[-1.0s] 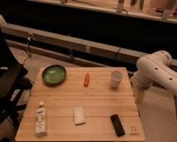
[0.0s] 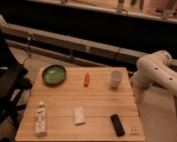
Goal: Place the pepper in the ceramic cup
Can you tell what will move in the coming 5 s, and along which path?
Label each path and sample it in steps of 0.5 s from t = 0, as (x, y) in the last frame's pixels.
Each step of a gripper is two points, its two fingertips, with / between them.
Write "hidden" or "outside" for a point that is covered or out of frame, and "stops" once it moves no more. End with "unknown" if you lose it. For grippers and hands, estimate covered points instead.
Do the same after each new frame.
robot's right gripper: (136, 103)/(131, 83) (136, 103)/(131, 83) (136, 103)/(131, 83) (135, 99)/(130, 80) (131, 96)/(126, 77) (130, 95)/(125, 77) (125, 94)/(120, 76) (118, 93)/(111, 75) (115, 93)/(108, 75) (113, 92)/(104, 75) (110, 91)/(101, 75)

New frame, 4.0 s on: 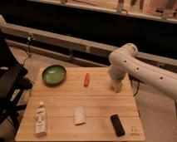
robot's right gripper: (115, 93)/(108, 75) (113, 92)/(104, 75) (110, 91)/(101, 75) (109, 91)/(100, 75) (108, 90)/(98, 75) (106, 90)/(96, 75) (105, 90)/(95, 75) (104, 90)/(94, 76) (103, 90)/(92, 77) (102, 90)/(91, 78) (101, 91)/(89, 78)

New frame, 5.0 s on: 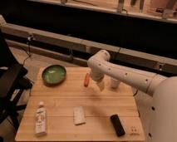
robot's right gripper: (101, 91)/(89, 78) (100, 91)/(88, 79) (99, 91)/(87, 79) (98, 91)/(86, 80) (97, 91)/(85, 80) (96, 91)/(84, 81) (95, 92)/(83, 81) (94, 92)/(82, 82) stops

